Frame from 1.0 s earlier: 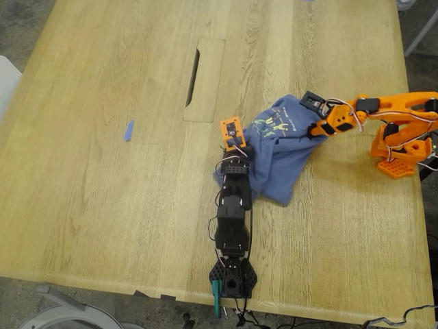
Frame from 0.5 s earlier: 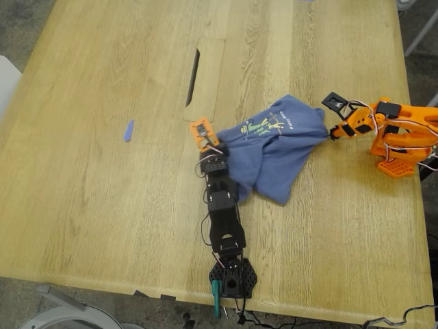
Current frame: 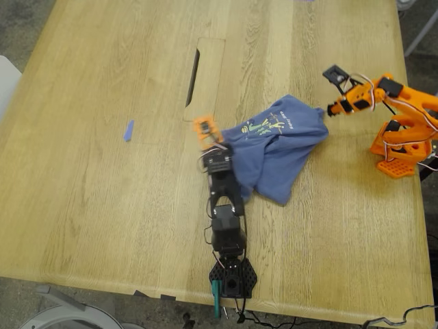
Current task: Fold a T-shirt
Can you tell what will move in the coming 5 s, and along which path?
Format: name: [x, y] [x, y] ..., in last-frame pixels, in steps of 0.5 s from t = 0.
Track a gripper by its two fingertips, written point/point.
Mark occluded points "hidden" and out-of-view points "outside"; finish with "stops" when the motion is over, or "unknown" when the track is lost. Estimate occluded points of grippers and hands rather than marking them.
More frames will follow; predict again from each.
left gripper: [218, 144]/[221, 143] [217, 145]/[220, 143] [215, 146]/[219, 144] [214, 147]/[218, 145] [199, 189]/[201, 187] [184, 232]/[185, 229] [173, 267]/[173, 263] [175, 270]/[174, 267] stops
right gripper: [326, 113]/[325, 110] [325, 119]/[325, 116] [325, 124]/[324, 121] [324, 130]/[324, 127] [358, 116]/[358, 114] [391, 102]/[393, 102] [418, 91]/[420, 93] stops

